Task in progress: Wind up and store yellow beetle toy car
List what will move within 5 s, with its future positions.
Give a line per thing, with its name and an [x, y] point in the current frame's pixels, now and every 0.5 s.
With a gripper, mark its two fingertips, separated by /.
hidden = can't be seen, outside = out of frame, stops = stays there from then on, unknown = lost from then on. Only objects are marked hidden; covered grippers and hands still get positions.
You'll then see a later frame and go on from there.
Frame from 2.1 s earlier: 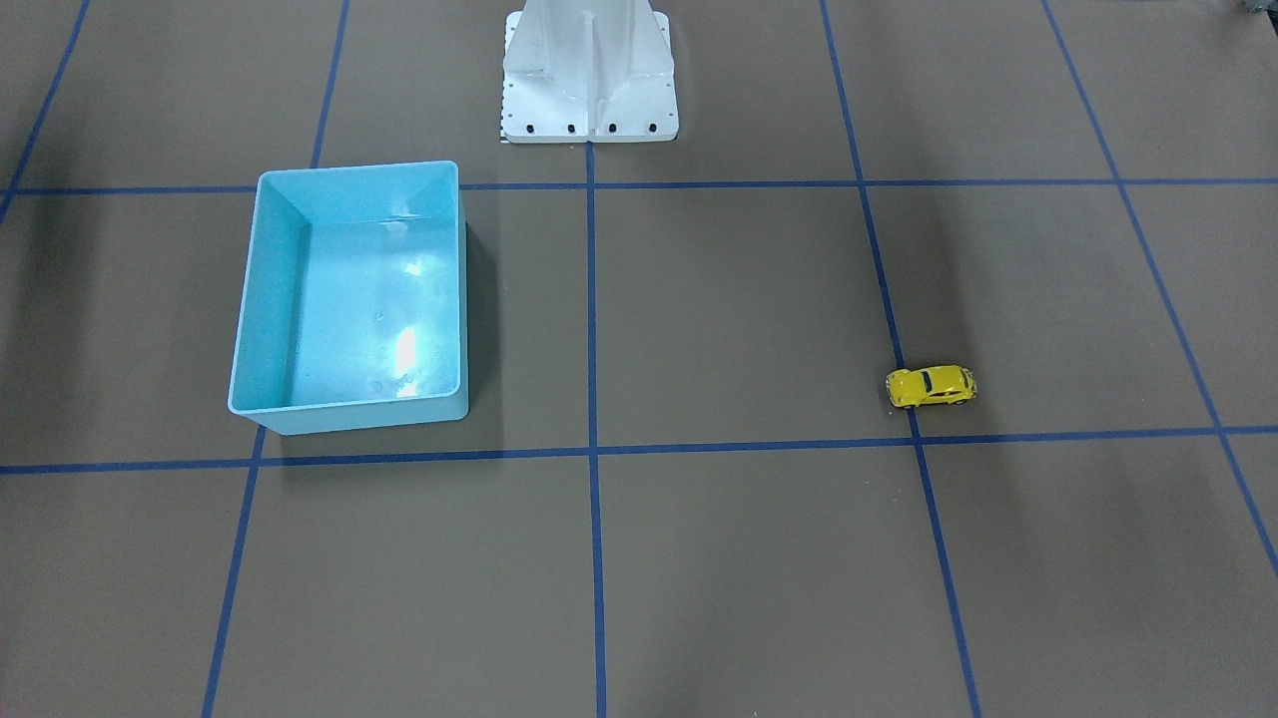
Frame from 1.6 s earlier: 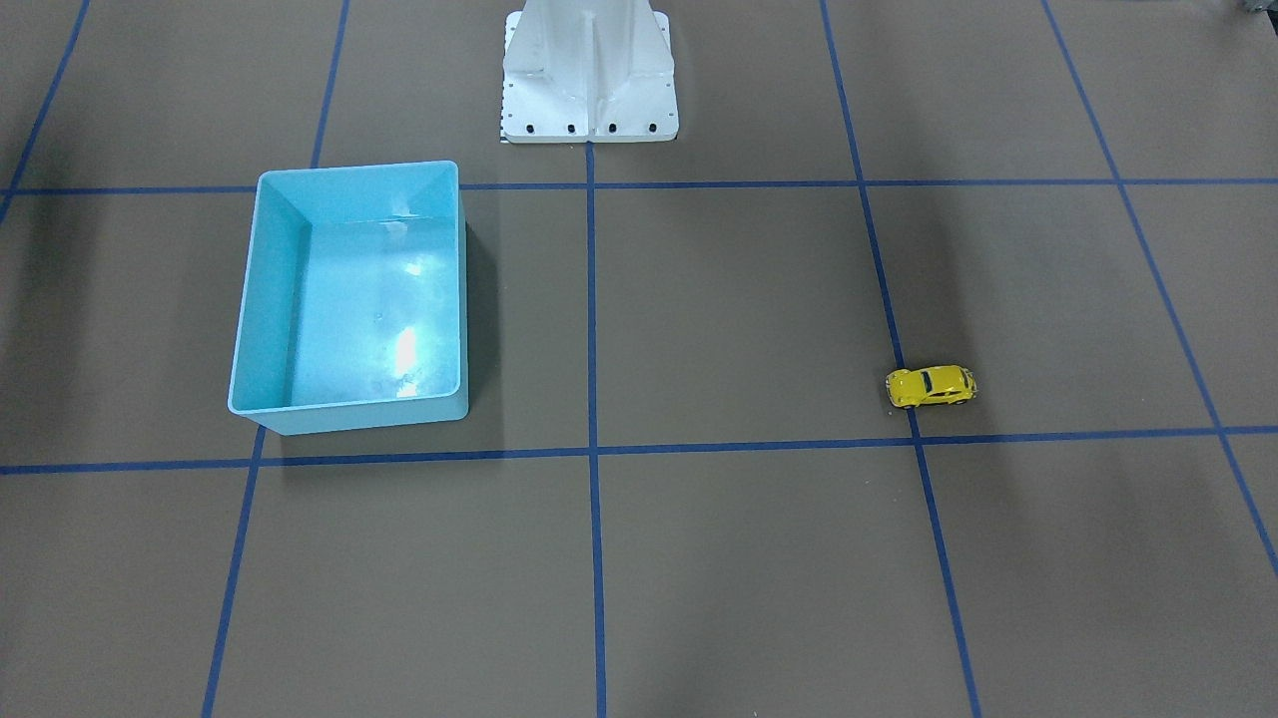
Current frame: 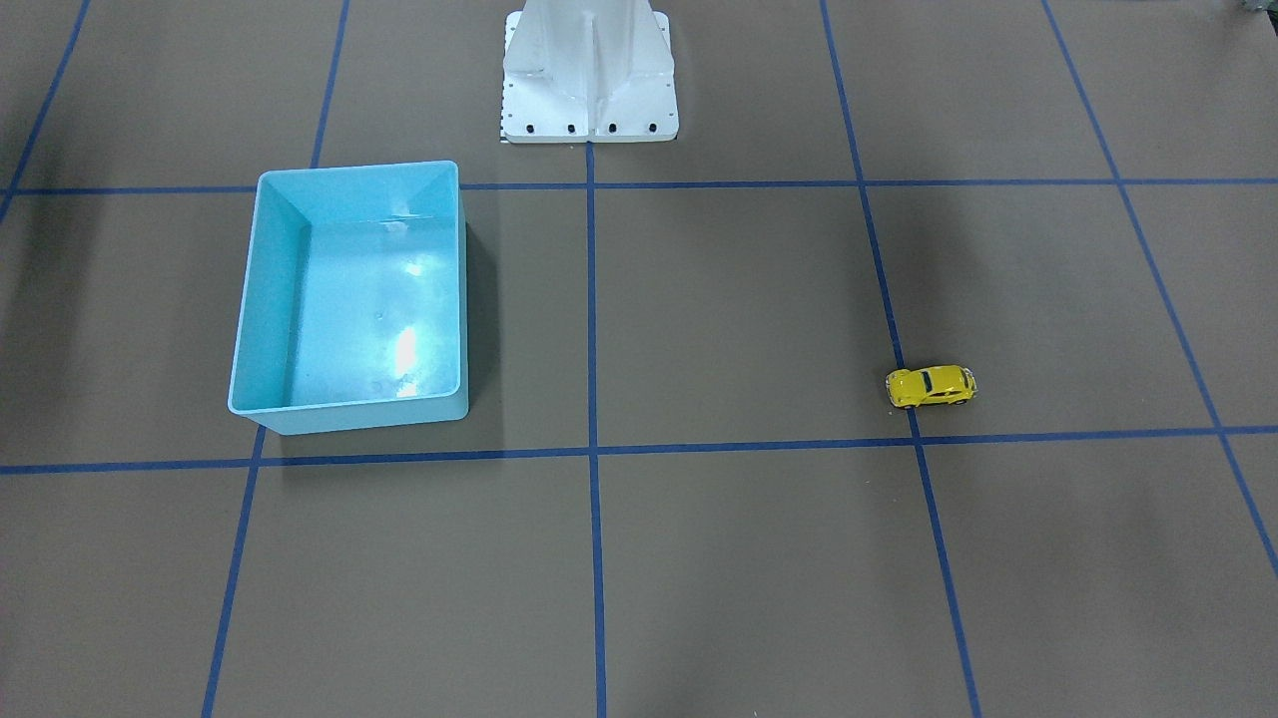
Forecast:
robot's left gripper: outside outside/[1205, 313] [1140, 376]/[1062, 332] [974, 371]/[909, 320] [912, 390]/[878, 330] [927, 426]/[912, 360] [931, 421]/[916, 355] [921, 423]/[906, 359] [917, 429]/[903, 365] [913, 427]/[900, 365] [905, 417]/[896, 370]

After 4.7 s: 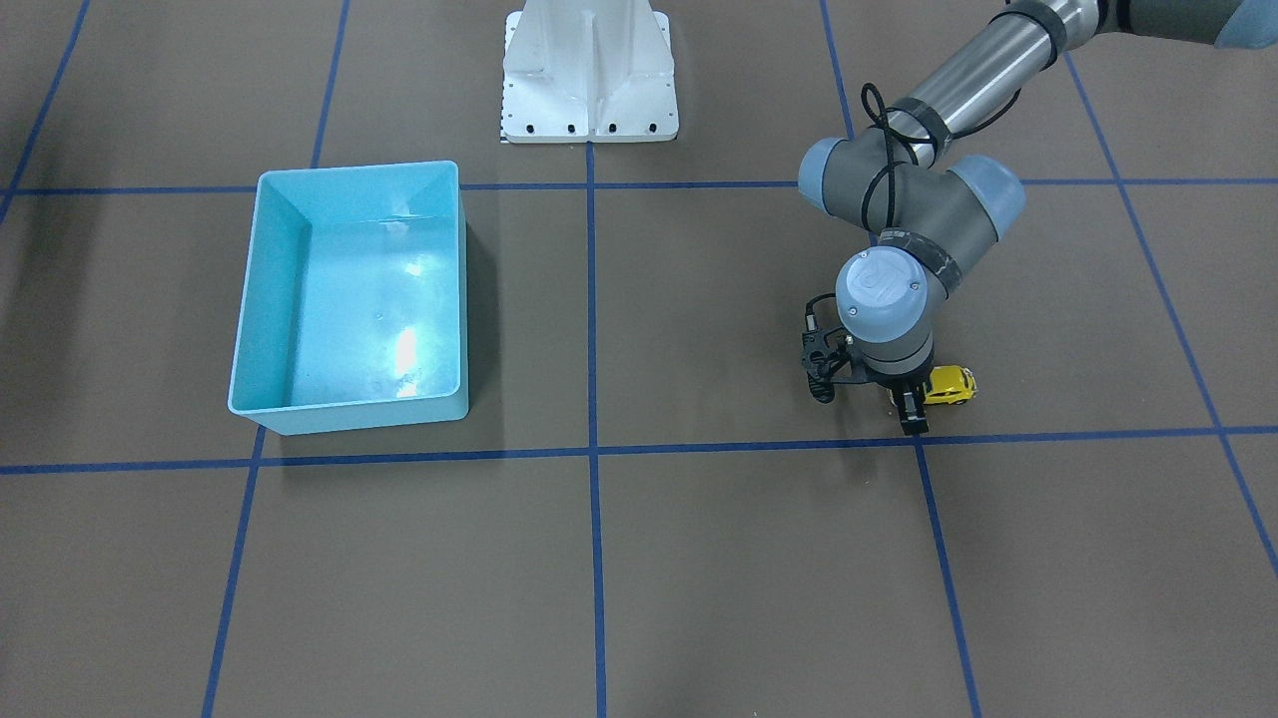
yellow beetle toy car: [931, 387] [914, 380] [898, 373] [885, 367] [887, 367] [888, 367] [888, 368] [887, 369] [889, 371] [891, 373] [899, 370]
robot's left gripper: [910, 425]/[898, 365] [901, 412]/[894, 374] [886, 406]/[881, 370] [852, 389]/[849, 352] [850, 383]/[849, 347] [860, 387]/[859, 351] [863, 390]/[860, 355] [859, 391]/[855, 356] [856, 394]/[853, 359] [860, 395]/[857, 360] [868, 391]/[866, 357]

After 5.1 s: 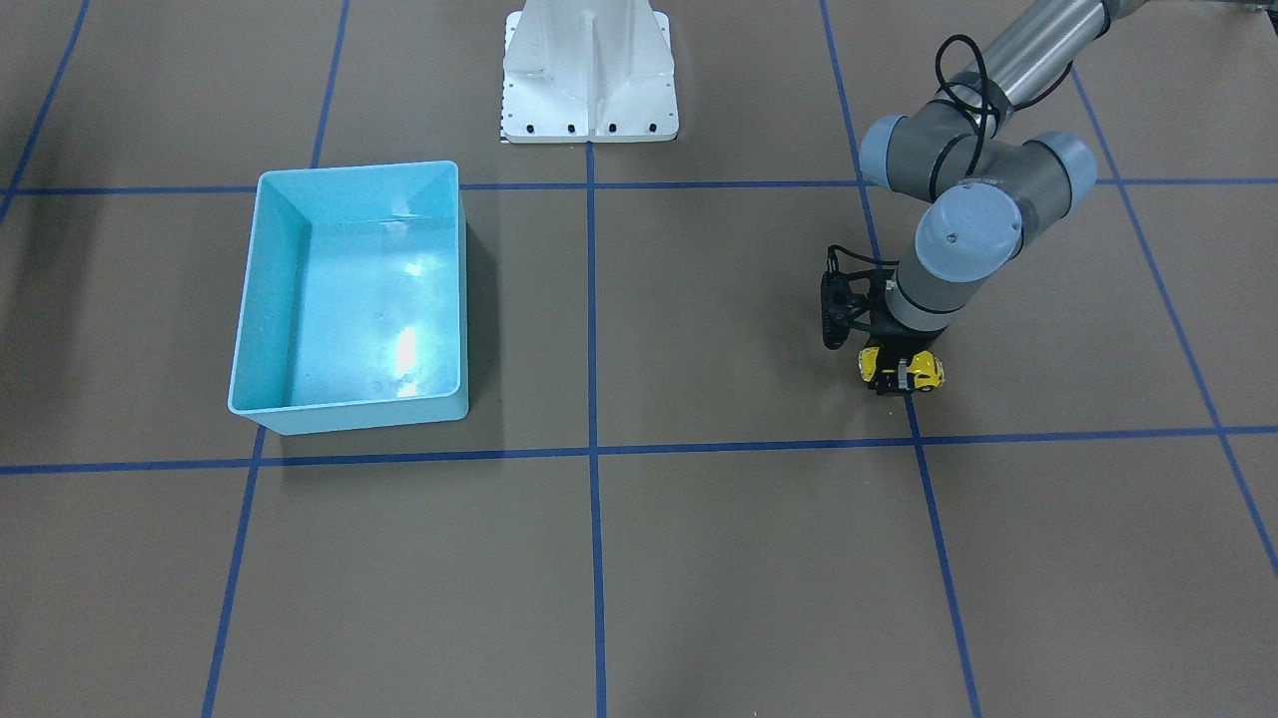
yellow beetle toy car: [901, 369] [912, 365] [923, 362] [931, 360] [943, 357] [955, 354] [964, 353] [969, 352] [973, 352] [976, 351] [805, 336]
robot's left gripper: [869, 391]/[867, 356] [879, 387]/[876, 353] [890, 384]/[887, 350] [900, 381]/[897, 347] [910, 379]/[907, 345] [921, 376]/[918, 343] [932, 375]/[929, 341] [938, 374]/[935, 341] [942, 374]/[939, 341] [942, 373]/[940, 340] [946, 382]/[942, 328]

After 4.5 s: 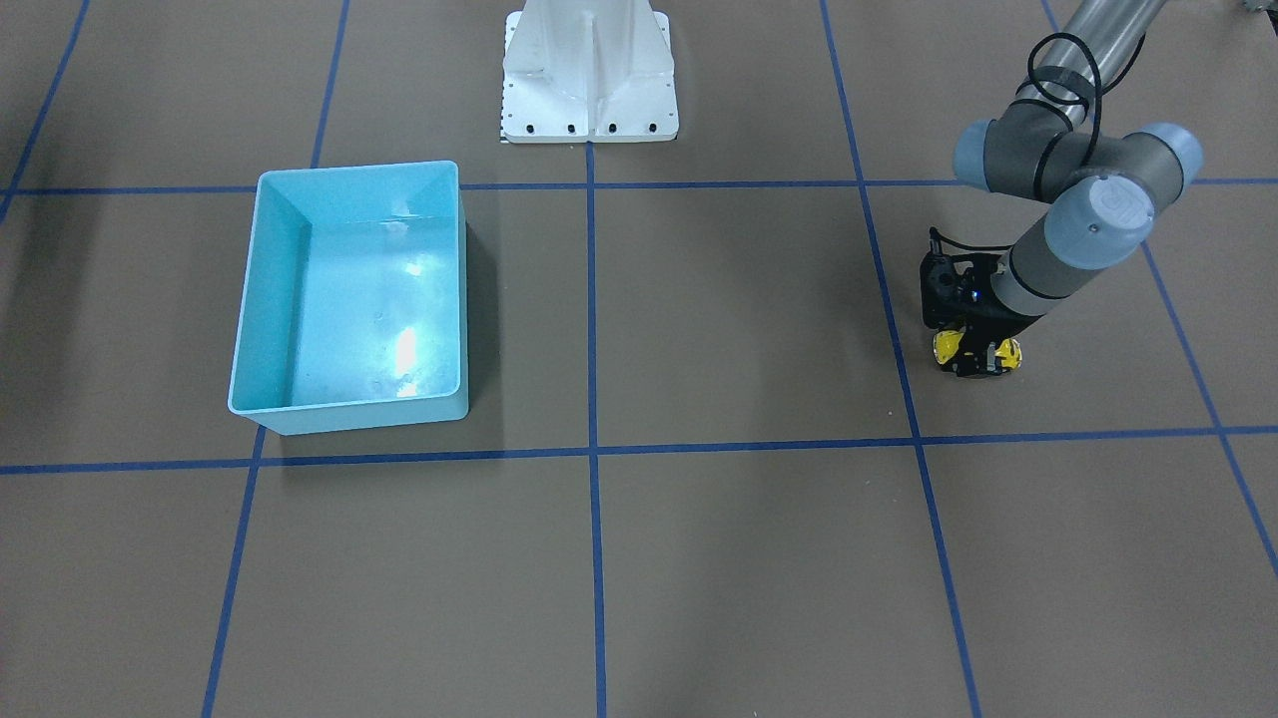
yellow beetle toy car: [977, 351] [795, 335] [613, 320] [516, 310] stops
robot's left gripper: [943, 373]/[940, 340] [947, 383]/[942, 326] [948, 384]/[943, 325] [950, 385]/[944, 325] [1000, 402]/[981, 339] [1143, 407]/[1080, 350] outside/[1224, 342] outside outside outside outside
robot's right gripper: outside outside outside outside outside outside [153, 205]/[39, 243] [345, 188]/[275, 250] [467, 178]/[435, 242] [518, 219]/[506, 279] [518, 267]/[512, 324]

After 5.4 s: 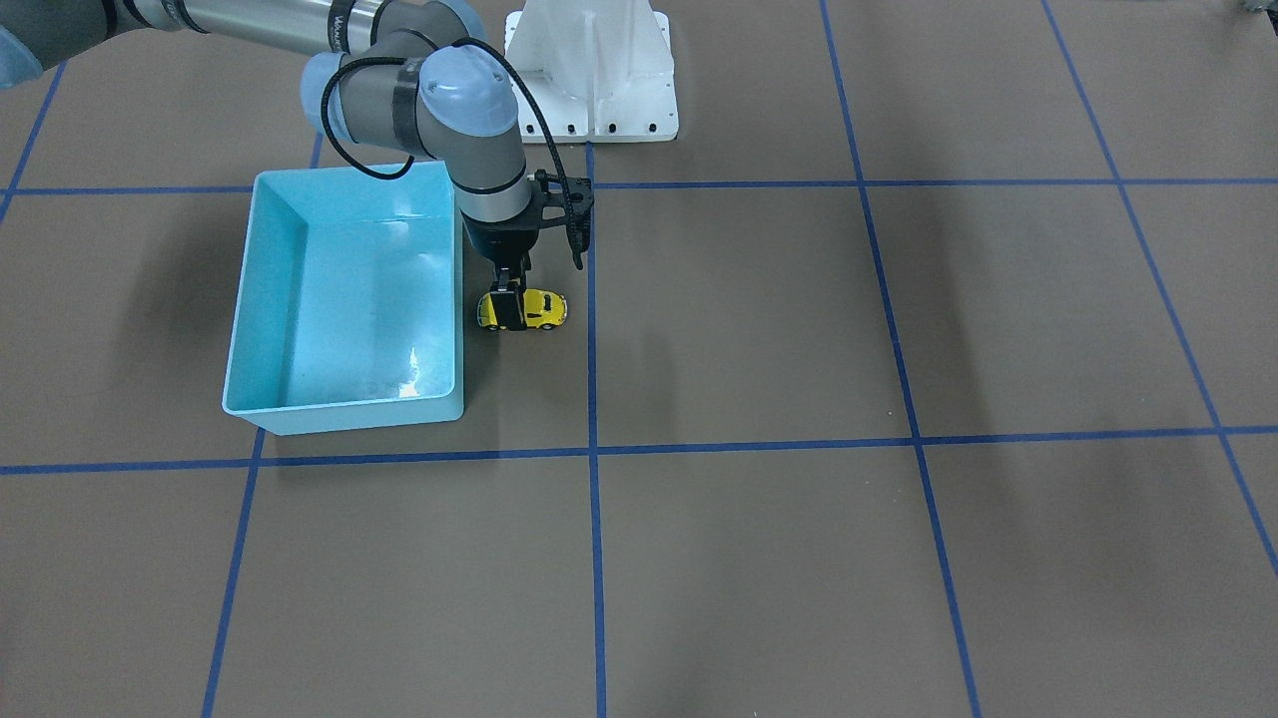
yellow beetle toy car: [521, 309] [529, 301] [537, 292] [544, 284] [529, 257] [449, 253] [354, 259] [362, 289] [370, 319] stops
robot's right gripper: [513, 273]/[508, 329] [513, 277]/[509, 332] [521, 281]/[519, 330] [538, 278]/[536, 306] [564, 234]/[560, 266] [417, 230]/[413, 263] [345, 255]/[340, 287] [351, 305]/[347, 335] [363, 296]/[360, 332] [347, 270]/[332, 332] [146, 307]/[53, 376]

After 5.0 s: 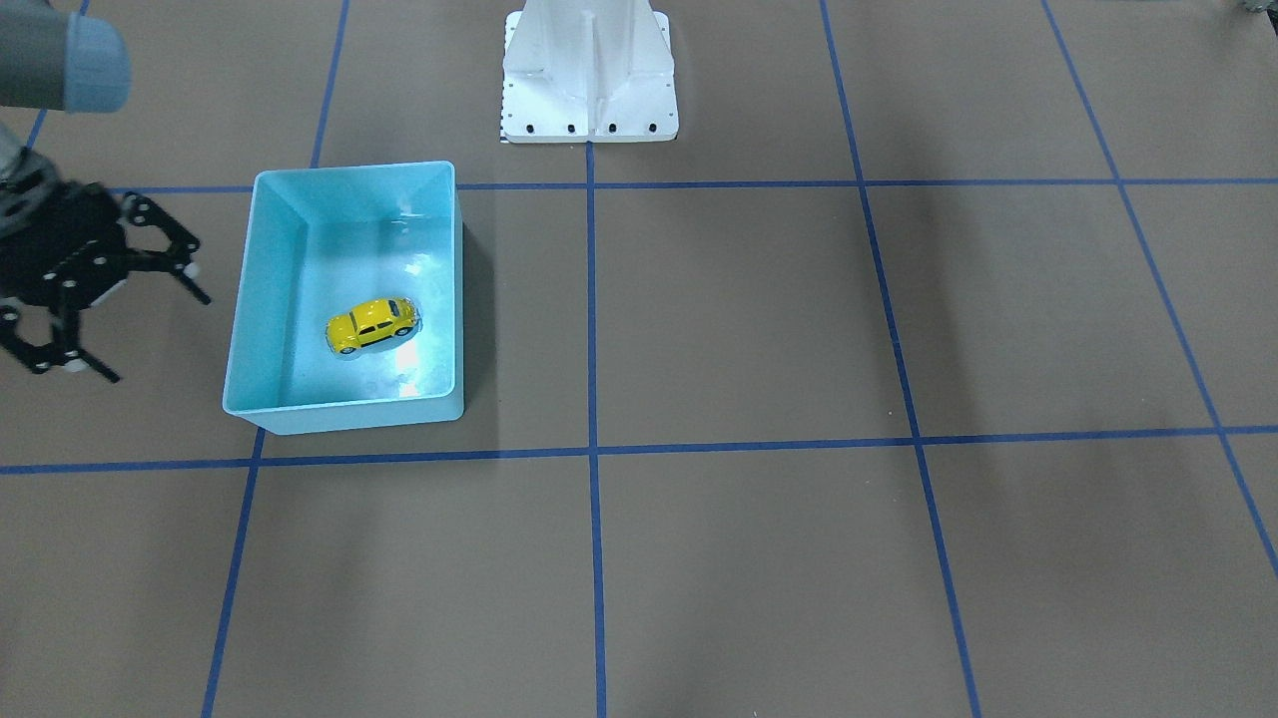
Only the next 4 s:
robot's right gripper: [182, 301]/[97, 372] outside outside outside stops

